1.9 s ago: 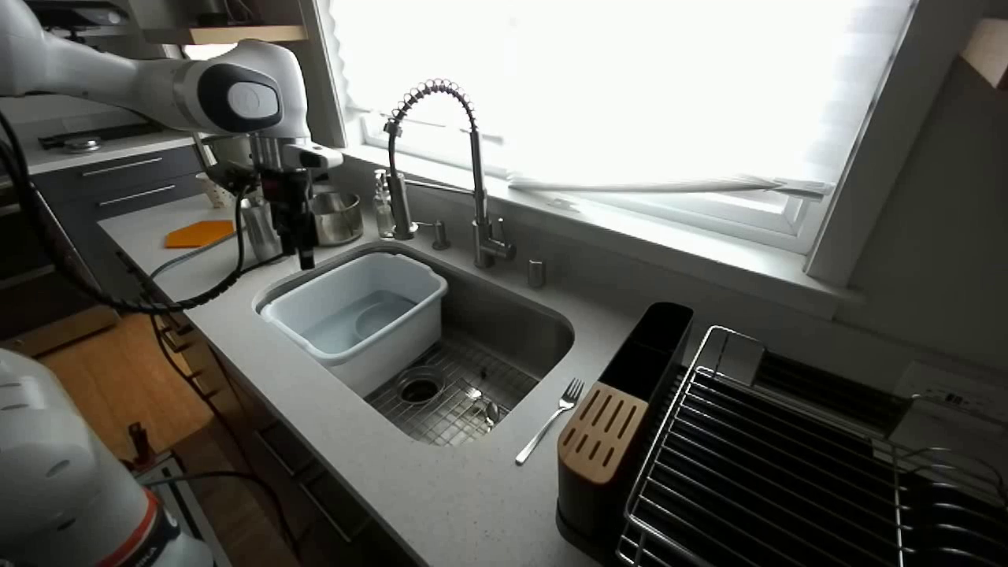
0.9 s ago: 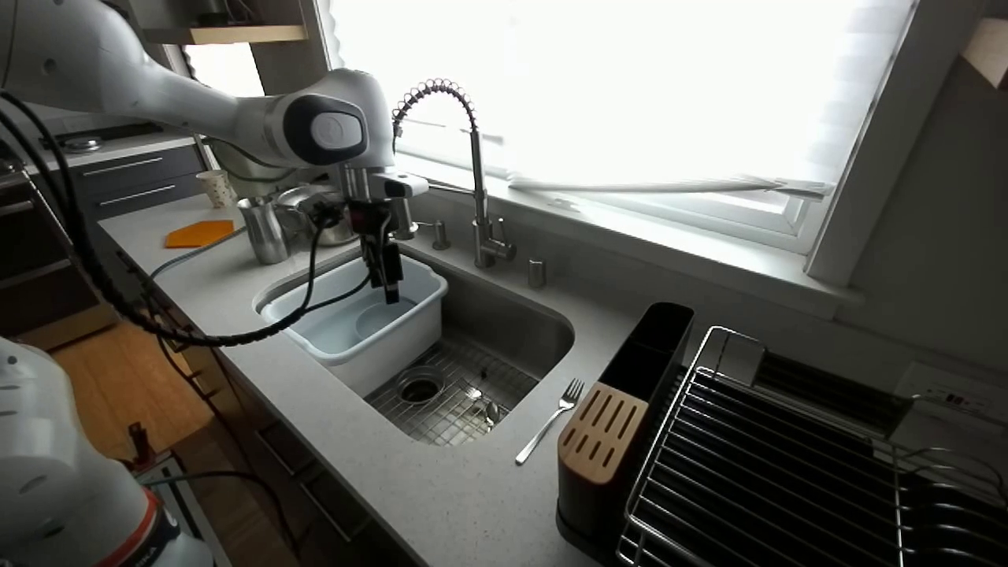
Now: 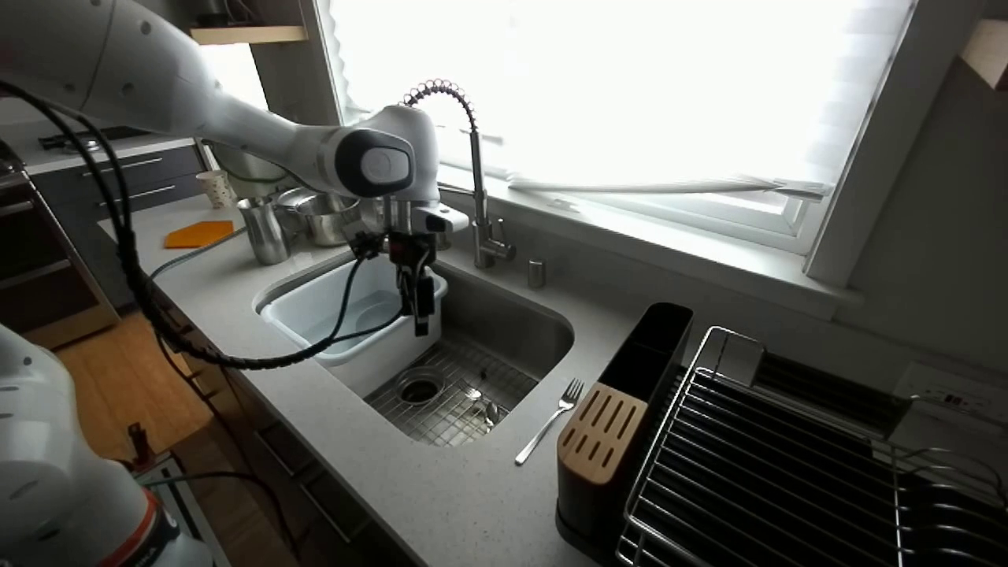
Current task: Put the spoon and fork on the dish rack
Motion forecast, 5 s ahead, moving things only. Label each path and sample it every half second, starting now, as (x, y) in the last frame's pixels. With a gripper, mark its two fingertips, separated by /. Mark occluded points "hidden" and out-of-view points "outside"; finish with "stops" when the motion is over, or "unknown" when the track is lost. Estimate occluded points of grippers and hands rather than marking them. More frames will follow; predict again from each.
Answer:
gripper: (422, 334)/(408, 316) (454, 379)/(443, 359) (473, 395)/(465, 376) (478, 395)/(470, 376) (488, 406)/(487, 388) (495, 415)/(494, 395) (497, 415)/(497, 402) (497, 415)/(497, 407) (498, 411)/(498, 403) stops

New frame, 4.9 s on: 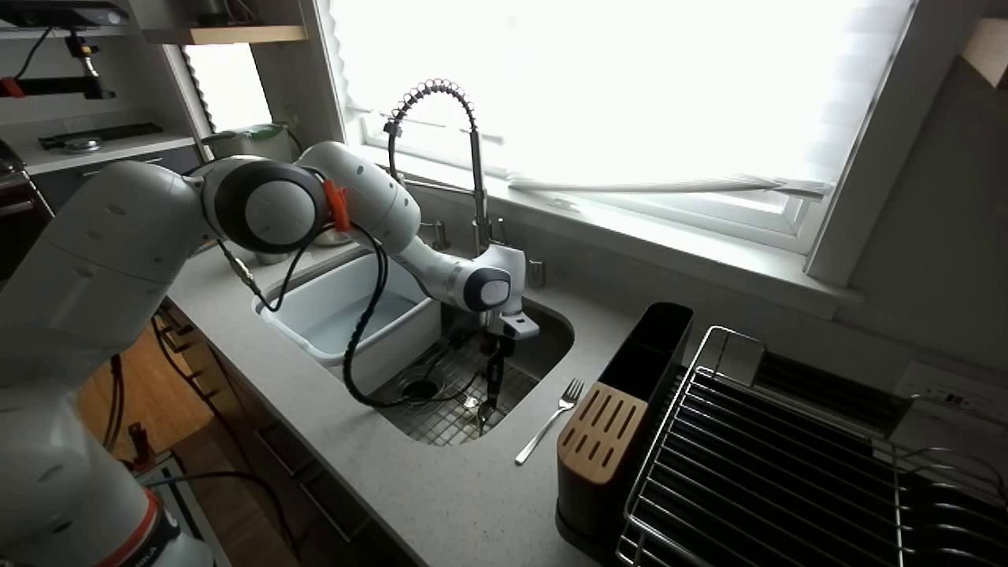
metal spoon: (482, 421) (494, 412) (498, 398) (503, 377) (508, 342) (506, 324) (517, 304) (557, 256) (597, 221) (615, 236) (634, 250)
gripper: (492, 407)/(492, 406) (507, 388)/(507, 388) (512, 371)/(512, 370) (513, 349)/(513, 349) (517, 307)/(518, 306) (511, 299)/(511, 297) (519, 273)/(519, 271) (564, 220)/(565, 219) (607, 170)/(607, 168) (642, 186)/(643, 183) (643, 217)/(644, 215)

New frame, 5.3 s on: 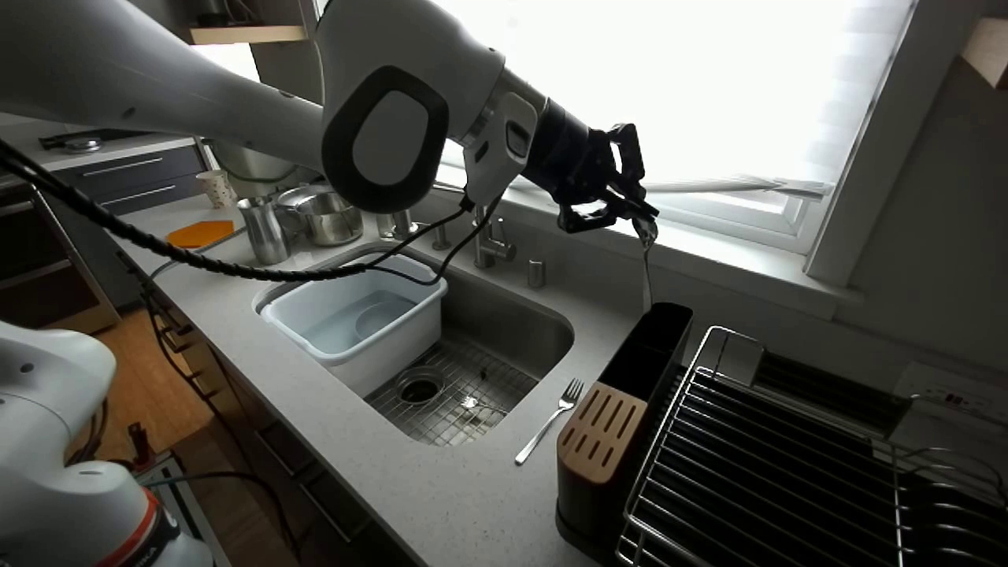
metal spoon: (646, 260) (650, 313) (671, 320) stops
gripper: (650, 219)/(651, 217) (657, 241)/(667, 226) (628, 252)/(661, 200) (561, 284)/(598, 236) (536, 329)/(564, 290) (558, 362)/(576, 325) (556, 384)/(556, 347) (557, 390)/(554, 353) (555, 397)/(540, 359) (562, 407)/(538, 372) (560, 415)/(535, 380)

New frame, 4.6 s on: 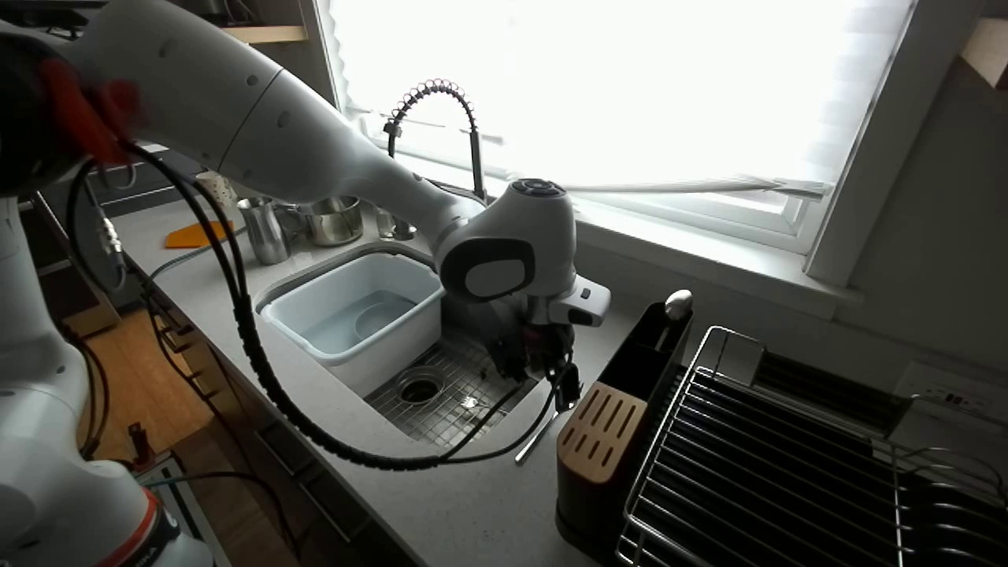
metal fork: (551, 419) (551, 419) (551, 419) (550, 415) (549, 414) (545, 409) (540, 401) (542, 384) (553, 342) (590, 288) (621, 279)
gripper: (562, 409)/(537, 374) (560, 416)/(534, 381) (561, 419)/(534, 383) (558, 416)/(538, 385) (558, 416)/(538, 384) (554, 411)/(544, 396) (551, 407)/(550, 404) (543, 388)/(541, 385) (562, 346)/(560, 343) (595, 287)/(593, 285) (644, 281)/(642, 278)

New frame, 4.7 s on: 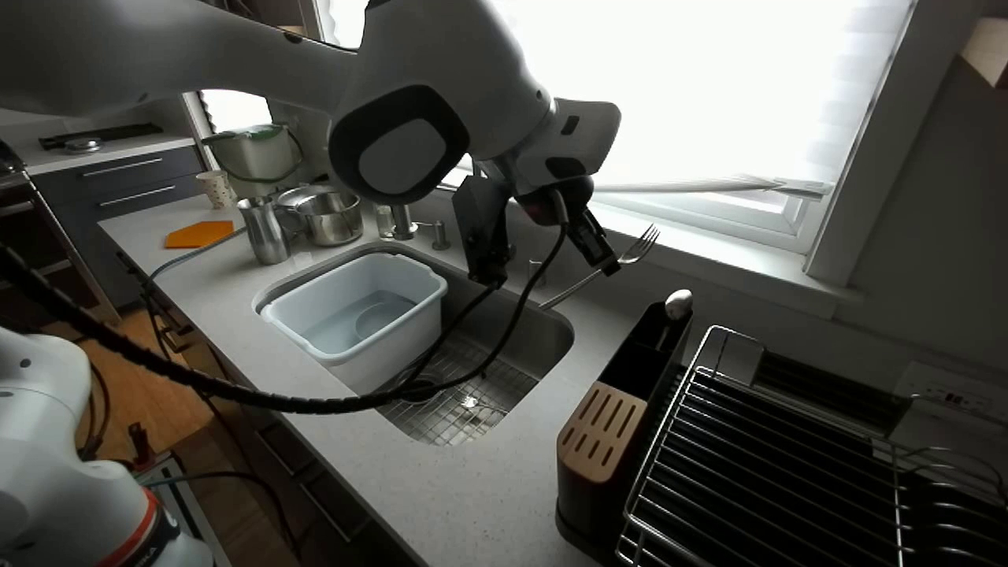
metal fork: (605, 269) (628, 283) (652, 297) (675, 311) (687, 322) (697, 332) (693, 337) (674, 347) (656, 356) stops
gripper: (612, 273)/(610, 270) (659, 295)/(657, 292) (678, 308)/(677, 304) (684, 315)/(683, 311) (694, 326)/(693, 321) (706, 334)/(706, 329) (697, 341)/(696, 337) (687, 350)/(685, 336) (677, 354)/(671, 309) (662, 334)/(658, 275) (629, 310)/(625, 249)

